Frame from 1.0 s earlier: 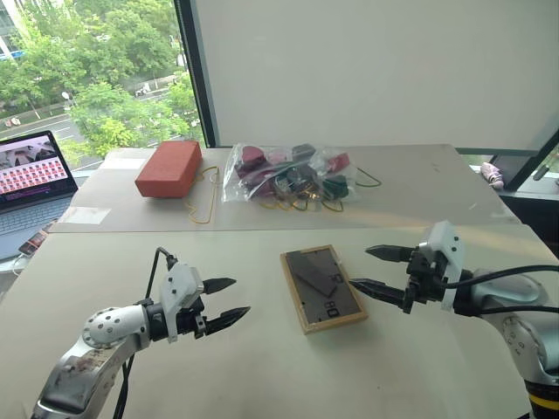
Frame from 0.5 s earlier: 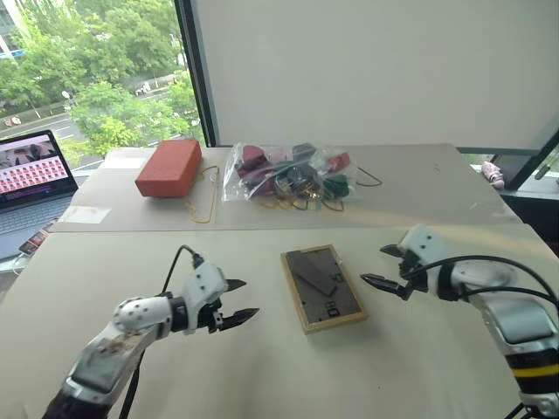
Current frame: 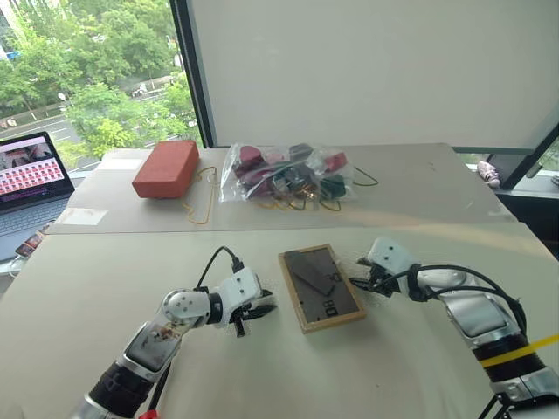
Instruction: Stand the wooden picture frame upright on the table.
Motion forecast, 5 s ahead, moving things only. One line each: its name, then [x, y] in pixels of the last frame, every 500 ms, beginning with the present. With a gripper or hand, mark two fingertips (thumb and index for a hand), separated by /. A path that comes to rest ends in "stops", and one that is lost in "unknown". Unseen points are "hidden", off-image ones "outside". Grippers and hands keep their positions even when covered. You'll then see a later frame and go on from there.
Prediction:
wooden picture frame: [323, 289] [316, 290] [286, 298] [271, 301] [271, 301] [271, 301] [266, 302] [267, 301] [267, 300] [267, 299] [274, 302]
left gripper: [273, 293]/[279, 306] [279, 297]/[282, 299] [245, 301]/[247, 304] [238, 299]/[239, 303] [211, 288]/[211, 301] [244, 285]/[238, 308] [256, 292]/[247, 316] [256, 295]/[247, 315] [256, 297]/[248, 315] [256, 299]/[248, 314] [263, 302]/[254, 317]
right gripper: [356, 261]/[348, 279] [341, 275]/[341, 279] [315, 294]/[315, 299] [305, 305]/[304, 308] [317, 299]/[315, 303] [308, 303]/[307, 306] [301, 304]/[300, 306] [287, 292]/[280, 301] [273, 281]/[260, 295] [261, 271]/[244, 291] [274, 271]/[259, 291]

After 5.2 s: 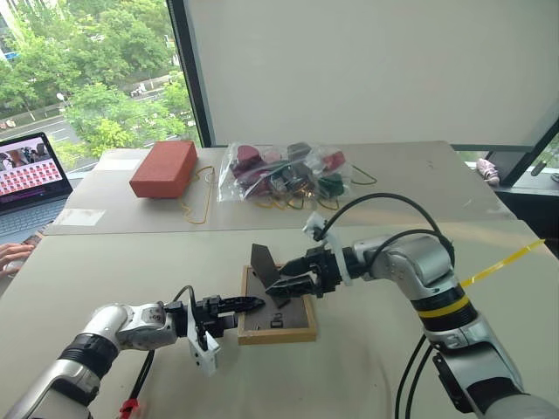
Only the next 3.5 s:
wooden picture frame: [277, 304] [276, 302] [273, 299] [272, 280] [287, 221] [296, 237] [302, 242] [303, 242]
left gripper: [266, 303]/[257, 318] [264, 301]/[255, 317] [261, 298]/[253, 316] [250, 285]/[248, 307] [219, 249]/[239, 280] [224, 251]/[248, 281] [226, 251]/[249, 282] [207, 258]/[236, 273]
right gripper: [279, 271]/[265, 292] [295, 273]/[290, 301] [291, 281]/[295, 316] [292, 282]/[295, 293] [304, 236]/[307, 220] [310, 234]/[316, 226] [321, 242]/[328, 231] [356, 262]/[376, 256]
human hand: [19, 268]/[32, 252] [19, 268]/[28, 254] [15, 269]/[20, 257] [6, 264]/[7, 255] [2, 264]/[4, 251] outside outside outside

